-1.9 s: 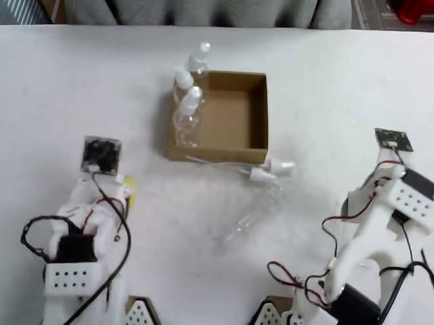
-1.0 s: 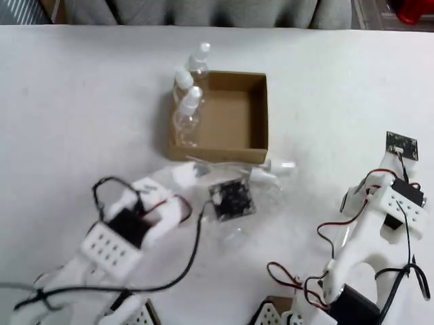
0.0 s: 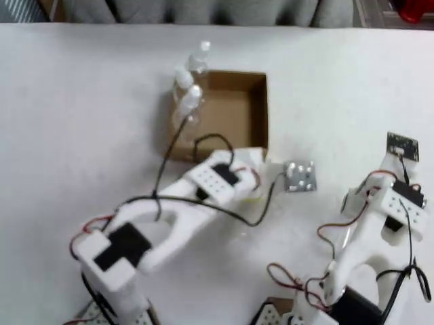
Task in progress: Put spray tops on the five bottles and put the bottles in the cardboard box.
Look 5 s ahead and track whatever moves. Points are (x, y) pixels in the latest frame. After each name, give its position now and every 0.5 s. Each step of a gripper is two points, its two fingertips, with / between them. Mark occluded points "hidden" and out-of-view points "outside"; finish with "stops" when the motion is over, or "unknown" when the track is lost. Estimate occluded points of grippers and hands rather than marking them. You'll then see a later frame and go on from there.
white spray top with tube: hidden hidden hidden hidden hidden hidden (87, 97) (19, 56) (67, 49) (85, 69) (107, 70)
clear plastic bottle: (354, 223) (354, 223) (354, 223) (354, 223) (353, 213) (330, 177) (273, 126) (202, 149) (185, 174) (183, 177) (178, 184)
left gripper: (254, 173)/(258, 198) (254, 173)/(256, 192) (254, 173)/(255, 186) (241, 181)/(243, 193) (210, 180)/(214, 189) (154, 145)/(166, 149) (75, 96)/(96, 91) (10, 62)/(31, 47) (55, 50)/(81, 41) (66, 64)/(96, 59) (89, 58)/(115, 55)
right gripper: (342, 210)/(372, 222) (342, 210)/(371, 222) (341, 211)/(370, 223) (341, 211)/(370, 223) (341, 199)/(371, 209) (317, 164)/(349, 168) (257, 122)/(292, 115) (180, 152)/(216, 133) (165, 181)/(195, 157) (163, 185)/(193, 159) (158, 192)/(186, 165)

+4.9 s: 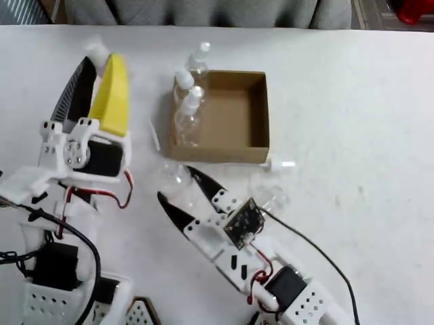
white spray top with tube: (106, 68) (114, 76) (121, 83) (135, 98) (159, 124) (169, 140) (171, 147) (173, 152) (179, 152) (204, 130) (217, 97)
clear plastic bottle: (178, 184) (178, 184) (178, 184) (178, 184) (178, 184) (183, 182) (186, 180) (187, 180) (191, 177) (206, 160) (213, 133)
left gripper: (87, 56)/(114, 53) (96, 66)/(121, 63) (105, 75)/(129, 72) (120, 91)/(143, 89) (145, 117)/(167, 119) (156, 133)/(178, 137) (157, 138)/(186, 145) (158, 142)/(198, 153) (155, 148)/(205, 165) (149, 165)/(193, 185) (179, 184)/(191, 192)
right gripper: (158, 192)/(186, 165) (158, 192)/(186, 165) (158, 192)/(186, 165) (158, 192)/(186, 165) (158, 192)/(186, 165) (161, 190)/(189, 164) (163, 188)/(192, 162) (164, 188)/(193, 162) (168, 184)/(198, 160) (187, 161)/(222, 142) (191, 131)/(231, 116)

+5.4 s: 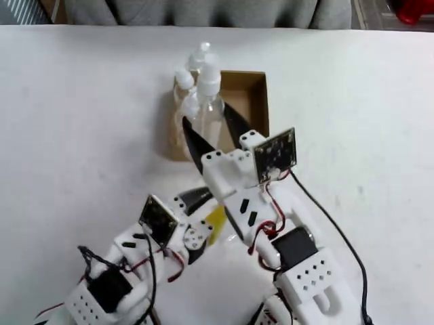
white spray top with tube: (210, 81) (198, 101) (219, 118) (246, 96) (259, 69) (256, 36) (257, 31) (259, 35) (257, 45) (256, 48) (256, 52)
clear plastic bottle: (207, 122) (201, 142) (206, 147) (232, 123) (247, 96) (244, 66) (245, 63) (248, 67) (249, 75) (249, 78) (249, 82)
left gripper: (216, 188)/(226, 200) (201, 178)/(213, 190) (201, 179)/(213, 191) (180, 172)/(189, 176) (132, 171)/(142, 172) (122, 174)/(132, 175) stops
right gripper: (184, 116)/(224, 102) (180, 143)/(217, 129) (188, 149)/(227, 134) (215, 118)/(257, 113) (232, 90)/(269, 87) (229, 64)/(263, 61) (231, 61)/(264, 59) (236, 65)/(267, 63) (237, 73)/(268, 70) (237, 75)/(268, 72) (236, 77)/(267, 74)

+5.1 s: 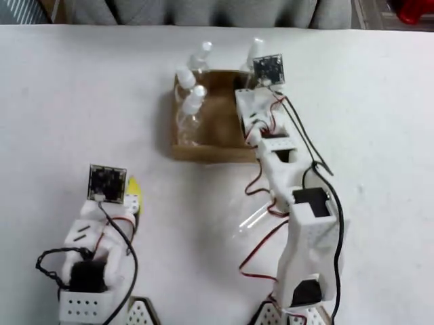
right gripper: (236, 77)/(267, 74) (235, 77)/(267, 74) (235, 77)/(265, 74) (235, 79)/(269, 76) (234, 81)/(274, 78) (234, 81)/(279, 77) (251, 90)/(300, 86) (279, 132)/(331, 130) (297, 176)/(346, 176) (299, 194)/(346, 194) (299, 201)/(345, 199)

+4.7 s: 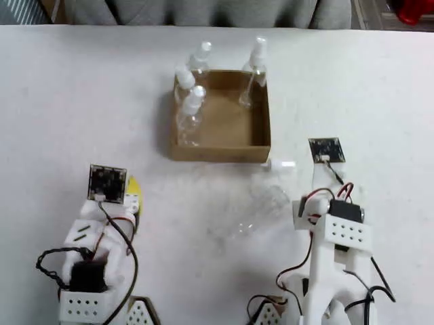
clear plastic bottle: (252, 216) (252, 216) (252, 216) (245, 228) (238, 235) hidden hidden (248, 229) hidden (324, 211) hidden
right gripper: (300, 201)/(346, 201) (296, 200)/(343, 194) (292, 194)/(336, 182) (285, 215)/(324, 201) (281, 227)/(315, 207) (267, 235)/(289, 206) (243, 255)/(248, 216) (235, 244)/(250, 214) (257, 217)/(286, 208) (304, 200)/(336, 200) (337, 207)/(368, 207)

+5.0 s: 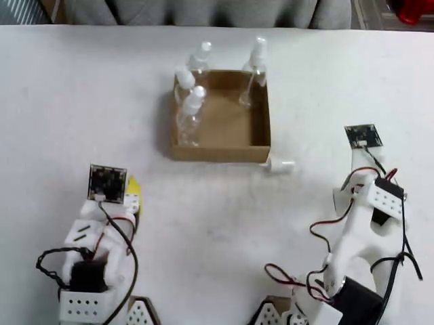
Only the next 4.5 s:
white spray top with tube: (273, 167) (273, 167) (273, 167) (273, 167) (273, 167) (273, 167) (273, 167) hidden hidden (258, 166)
left gripper: (122, 175)/(132, 176) (122, 175)/(132, 176) (122, 175)/(132, 176) (129, 176)/(139, 178) (168, 182)/(176, 190) (215, 188)/(220, 206) (255, 190)/(258, 214) (269, 173)/(271, 197) (274, 163)/(277, 185) (267, 164)/(269, 180)
right gripper: (337, 207)/(368, 207) (344, 211)/(373, 202) (352, 205)/(379, 198) (355, 198)/(381, 194) (363, 198)/(389, 196) (373, 200)/(399, 198) (381, 202)/(407, 200) (381, 202)/(407, 200) (382, 202)/(408, 201) (385, 204)/(410, 203)

